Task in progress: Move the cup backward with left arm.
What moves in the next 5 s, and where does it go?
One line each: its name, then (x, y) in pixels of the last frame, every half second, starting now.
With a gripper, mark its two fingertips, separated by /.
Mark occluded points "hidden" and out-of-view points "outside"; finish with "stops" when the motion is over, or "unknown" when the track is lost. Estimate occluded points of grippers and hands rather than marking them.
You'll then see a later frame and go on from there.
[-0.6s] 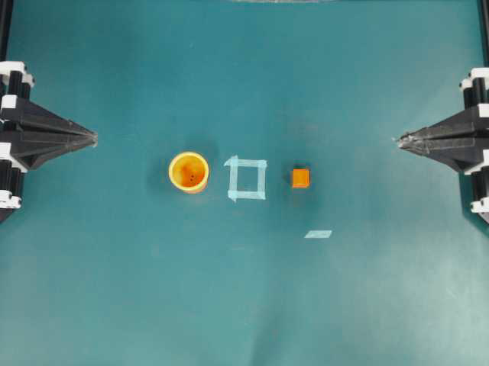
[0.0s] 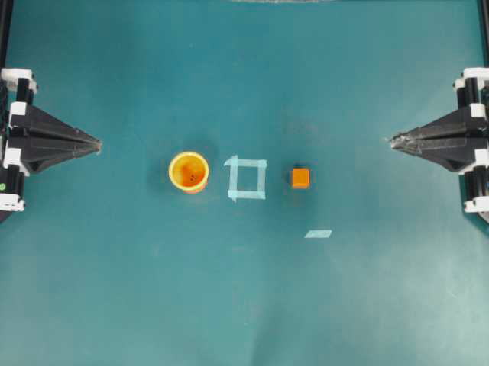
orange cup: (189, 172) (189, 172) (189, 172) (189, 172) (189, 172) (189, 172) (190, 172) (192, 173) (196, 175) (198, 171) (197, 145)
left gripper: (102, 144)/(102, 149) (117, 143)/(117, 160) (133, 142)/(132, 172) (148, 140)/(147, 184) (158, 147)/(158, 187) (167, 150)/(167, 190) (182, 150)/(182, 191) (195, 153)/(197, 194) (203, 158)/(208, 199) (204, 153)/(210, 194) (201, 128)/(211, 167)

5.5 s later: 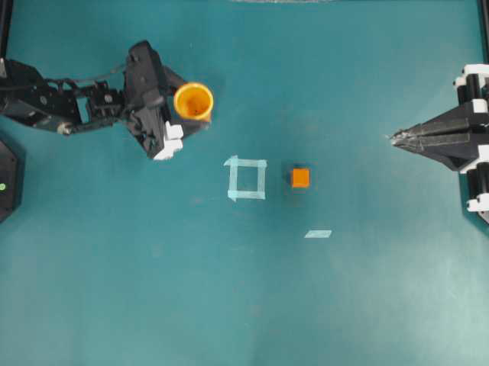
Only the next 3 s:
orange cup: (193, 102) (190, 68) (185, 40) (185, 27) (185, 21) (186, 17) (188, 15)
left gripper: (192, 86)/(210, 124) (184, 54)/(208, 89) (178, 29)/(204, 61) (178, 16)/(204, 47) (177, 11)/(203, 40) (178, 8)/(203, 37) (179, 5)/(205, 33)

